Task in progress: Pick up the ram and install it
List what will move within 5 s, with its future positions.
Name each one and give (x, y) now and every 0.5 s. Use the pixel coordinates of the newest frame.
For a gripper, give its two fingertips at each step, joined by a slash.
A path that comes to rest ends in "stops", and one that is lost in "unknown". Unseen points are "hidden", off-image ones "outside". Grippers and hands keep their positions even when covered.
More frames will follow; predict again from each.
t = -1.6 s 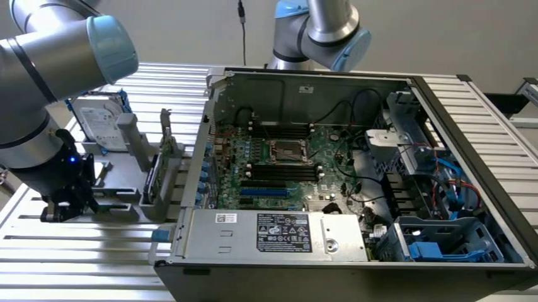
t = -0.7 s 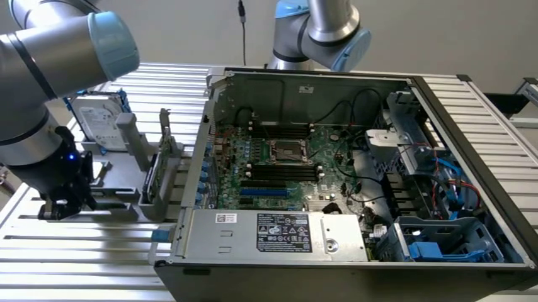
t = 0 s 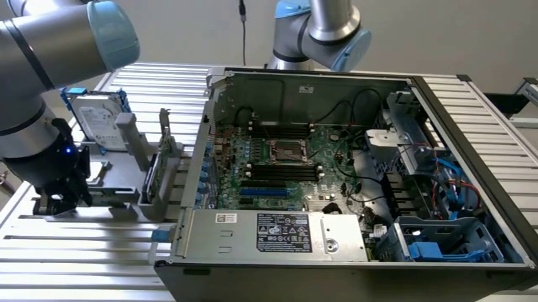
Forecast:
green RAM stick: (80, 202) (75, 196) (72, 190) (75, 181) (77, 173) (84, 163) (94, 153) (105, 143) (116, 132) (130, 124) (147, 123)
gripper: (86, 203)/(85, 205) (82, 197)/(81, 200) (77, 190)/(76, 192) (75, 182)/(73, 184) (80, 173)/(79, 176) (89, 164)/(88, 166) (98, 154)/(97, 156) (108, 143)/(107, 145) (118, 131)/(117, 133) (132, 122)/(131, 125) (149, 121)/(148, 124)

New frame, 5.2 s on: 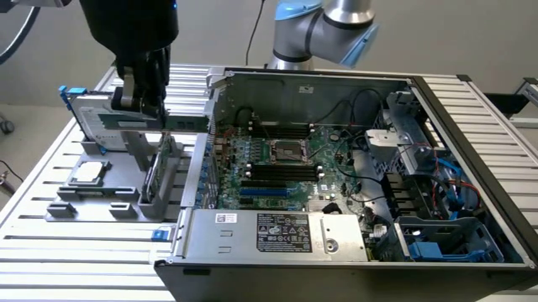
green RAM stick: (154, 122) (172, 122) (190, 122) (208, 122) (224, 122) (236, 122) (248, 122) (258, 122) (266, 122) (272, 123) (277, 124)
gripper: (156, 121)/(156, 124) (174, 121)/(174, 124) (192, 122)/(192, 124) (211, 121)/(210, 124) (228, 120)/(228, 122) (241, 117)/(241, 120) (250, 119)/(250, 121) (257, 121)/(257, 123) (264, 121)/(264, 124) (272, 122)/(272, 124) (280, 123)/(280, 125)

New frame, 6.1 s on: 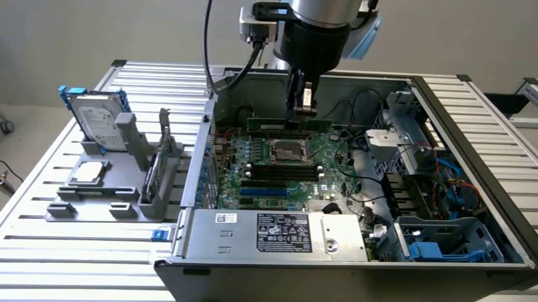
green RAM stick: (289, 125) (289, 128) (289, 131) (290, 132) (290, 134) (290, 137) (290, 141) (290, 144) (290, 148) (289, 152) (288, 156)
gripper: (290, 123)/(290, 125) (291, 126)/(291, 128) (291, 129)/(291, 131) (290, 131)/(290, 133) (290, 132)/(290, 134) (290, 135)/(290, 137) (290, 139)/(290, 141) (290, 143)/(290, 145) (290, 146)/(290, 148) (289, 150)/(290, 152) (289, 154)/(289, 156)

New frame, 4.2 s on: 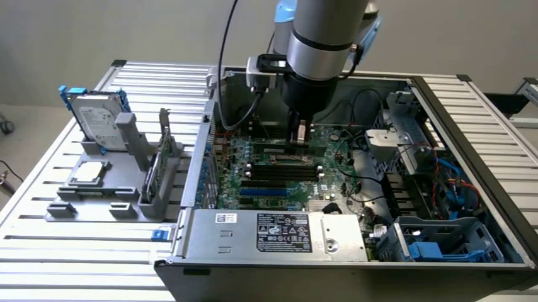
green RAM stick: (289, 149) (289, 154) (288, 158) (288, 162) (287, 164) (286, 166) stops
gripper: (290, 148)/(290, 150) (289, 152)/(289, 154) (289, 155)/(289, 157) (288, 159)/(288, 161) (287, 162)/(287, 164) (287, 165)/(287, 167) stops

